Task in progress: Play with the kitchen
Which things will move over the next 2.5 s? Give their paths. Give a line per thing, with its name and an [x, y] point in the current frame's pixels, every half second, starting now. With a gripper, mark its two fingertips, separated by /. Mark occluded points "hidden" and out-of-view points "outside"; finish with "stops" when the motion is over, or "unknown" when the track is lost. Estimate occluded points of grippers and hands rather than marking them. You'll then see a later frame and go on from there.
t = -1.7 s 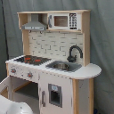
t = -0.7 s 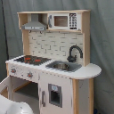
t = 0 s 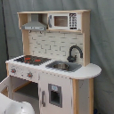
white oven door with window: [2, 100] [2, 100] [7, 101] [15, 101] [23, 99] [24, 98]
robot gripper: outside outside outside [15, 90]/[15, 100] [27, 87]/[27, 97] [27, 85]/[27, 95]

